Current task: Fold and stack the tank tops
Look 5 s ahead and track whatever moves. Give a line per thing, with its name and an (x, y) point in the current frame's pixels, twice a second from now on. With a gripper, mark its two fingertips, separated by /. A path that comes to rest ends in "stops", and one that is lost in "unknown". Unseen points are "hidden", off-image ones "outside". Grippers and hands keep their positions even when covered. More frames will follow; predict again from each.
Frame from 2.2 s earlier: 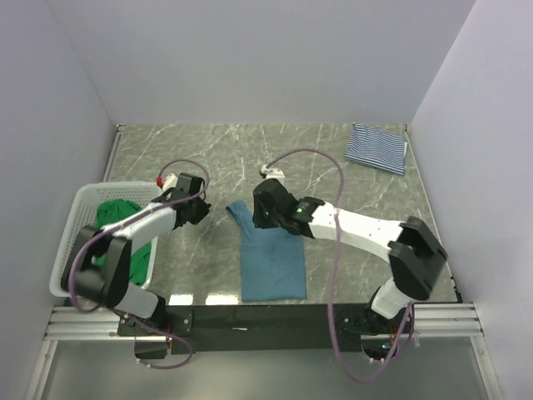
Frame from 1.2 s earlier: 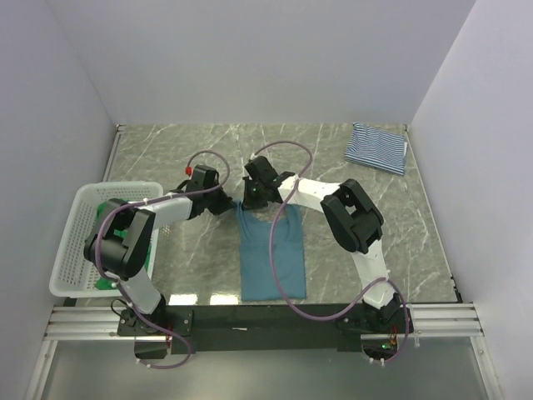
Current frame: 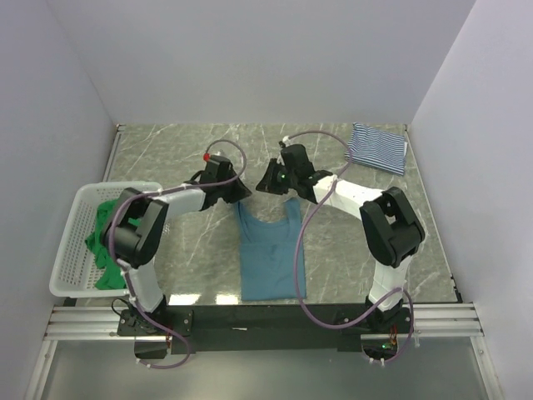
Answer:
robot's left gripper: (248, 194)/(250, 192) (218, 180)/(220, 178) (215, 218)/(217, 217) (217, 237)/(219, 236) (243, 264)/(246, 263) (256, 277)/(256, 277) (259, 278)/(259, 278) (254, 276)/(255, 275) (237, 278)/(249, 273) (237, 291)/(249, 286) (241, 290)/(249, 286)
robot's right gripper: (257, 189)/(258, 189) (234, 207)/(247, 205) (234, 203)/(241, 201) (247, 198)/(247, 198) (256, 196)/(256, 196) (258, 193)/(258, 193) (261, 191)/(261, 191) (260, 186)/(272, 185) (298, 235)/(310, 237) (306, 279)/(316, 283) (300, 290)/(310, 295)

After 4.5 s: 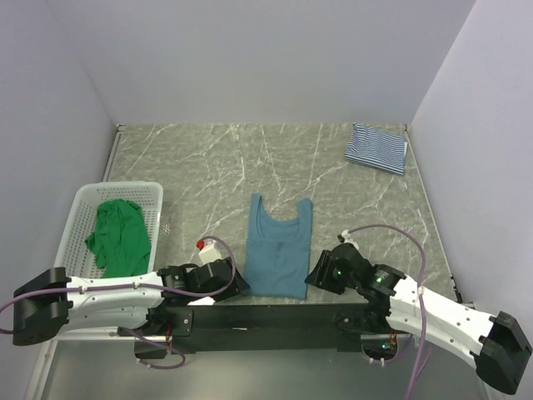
blue tank top: (278, 251) (278, 251) (278, 251) (278, 252) (278, 253) (277, 249) (277, 238) (276, 226) (275, 217) stops
robot's left gripper: (237, 291)/(248, 286) (241, 290)/(249, 286) (243, 290)/(248, 287) (246, 289)/(247, 289) (243, 297)/(243, 297) (246, 277)/(246, 277) (243, 235)/(243, 235) (247, 197)/(247, 197) (242, 172)/(250, 166) (243, 206)/(247, 205) (242, 217)/(244, 216)
robot's right gripper: (306, 281)/(316, 285) (300, 291)/(310, 296) (298, 296)/(305, 300) (304, 299)/(304, 299) (311, 303)/(311, 303) (308, 282)/(308, 282) (310, 247)/(310, 247) (310, 216)/(310, 216) (313, 187)/(324, 194) (297, 217)/(313, 220) (293, 218)/(307, 222)

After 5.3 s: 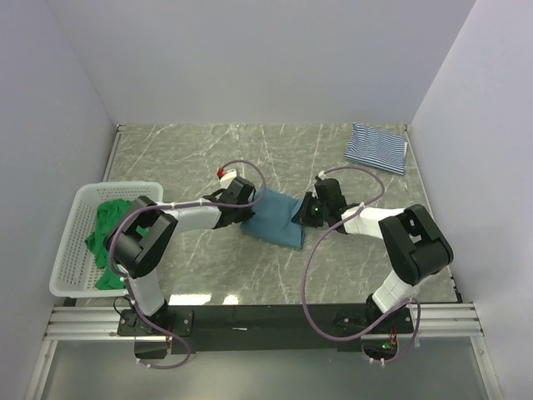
blue tank top: (274, 217) (282, 205) (301, 170) (321, 150) (338, 138) (348, 139) (355, 141) (357, 142) (359, 145) stops
robot's left gripper: (247, 215)/(250, 214) (229, 192)/(238, 188) (228, 202)/(238, 198) (224, 207)/(233, 204) (221, 210)/(230, 208) (223, 211)/(232, 209) (226, 213)/(233, 211) (226, 212)/(234, 210) (226, 209)/(235, 207) (186, 199)/(197, 191) (105, 226)/(111, 207)
robot's right gripper: (294, 220)/(295, 220) (300, 197)/(300, 197) (314, 159)/(314, 159) (329, 137)/(329, 137) (352, 124)/(352, 124) (364, 125)/(364, 125) (376, 135)/(376, 135) (380, 139)/(380, 139) (380, 149)/(395, 160) (328, 177)/(347, 185) (301, 197)/(321, 200)

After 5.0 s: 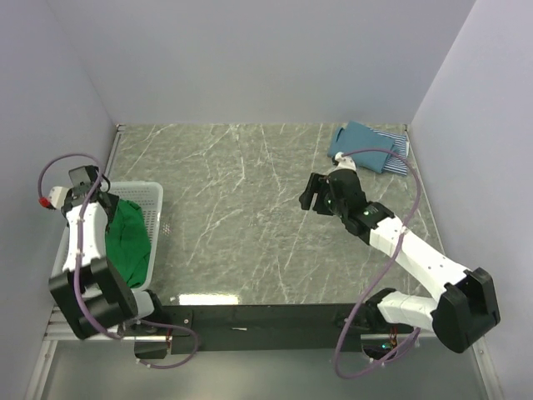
green tank top: (120, 242) (120, 242) (120, 233) (176, 131) (235, 195) (249, 220) (249, 220) (249, 216) (247, 213) (247, 204) (252, 203)
robot's left gripper: (106, 228)/(111, 209) (117, 240)/(120, 230) (111, 212)/(111, 212) (150, 110)/(150, 110) (212, 171)/(229, 162) (210, 228)/(219, 223) (209, 250)/(222, 241) (211, 218)/(211, 218) (203, 145)/(203, 145) (212, 147)/(227, 140) (232, 209)/(234, 207)
robot's right gripper: (300, 198)/(320, 201) (298, 210)/(318, 211) (299, 209)/(318, 211) (306, 196)/(326, 198) (312, 197)/(333, 199) (288, 235)/(307, 234) (243, 246)/(261, 240) (252, 240)/(252, 240) (284, 216)/(284, 216) (279, 241)/(293, 237) (317, 238)/(325, 239)

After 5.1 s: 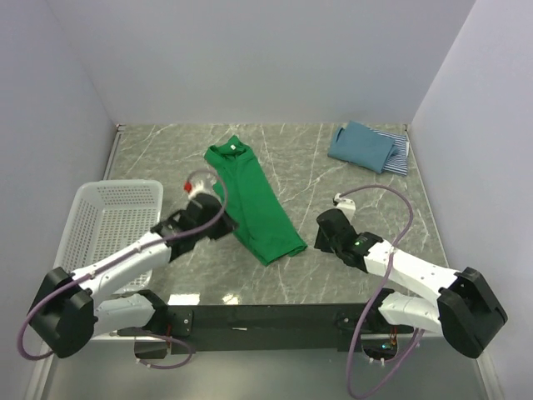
green tank top: (253, 202) (253, 202) (253, 202) (256, 208) (258, 215) (260, 216) (257, 217) (254, 219) (256, 213) (263, 202) (270, 191)
robot's left gripper: (235, 226)/(237, 224) (249, 267)/(258, 264) (261, 261)/(266, 259) (238, 253)/(238, 253) (210, 253)/(210, 253) (206, 254)/(206, 254) (201, 254)/(201, 254) (196, 254)/(196, 254) (196, 249)/(196, 249) (153, 175)/(153, 175) (198, 121)/(198, 121)
robot's right gripper: (316, 239)/(325, 240) (302, 240)/(310, 241) (298, 240)/(305, 241) (311, 236)/(311, 236) (327, 225)/(327, 225) (332, 220)/(333, 220) (319, 232)/(327, 234) (318, 243)/(327, 245) (313, 249)/(313, 249) (379, 158)/(379, 158) (345, 116)/(345, 116)

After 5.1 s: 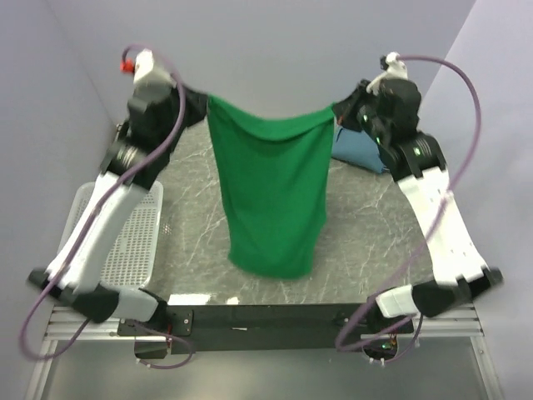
green tank top: (272, 188) (275, 193) (279, 198) (279, 198) (279, 198) (279, 199) (279, 203) (275, 214) stops
robot's left gripper: (205, 94)/(205, 94) (194, 100)/(194, 100) (211, 242)/(220, 235) (202, 232)/(210, 226) (207, 240)/(215, 235) (214, 246)/(216, 245) (218, 254)/(218, 254) (221, 279)/(226, 277) (192, 228)/(204, 219) (183, 207)/(192, 199) (190, 204)/(199, 197)
robot's right gripper: (335, 105)/(335, 105) (335, 129)/(335, 129) (325, 242)/(335, 248) (333, 237)/(345, 244) (338, 242)/(349, 251) (342, 249)/(343, 250) (346, 243)/(346, 243) (303, 251)/(305, 251) (236, 266)/(239, 265) (219, 282)/(225, 280) (223, 282)/(226, 281)

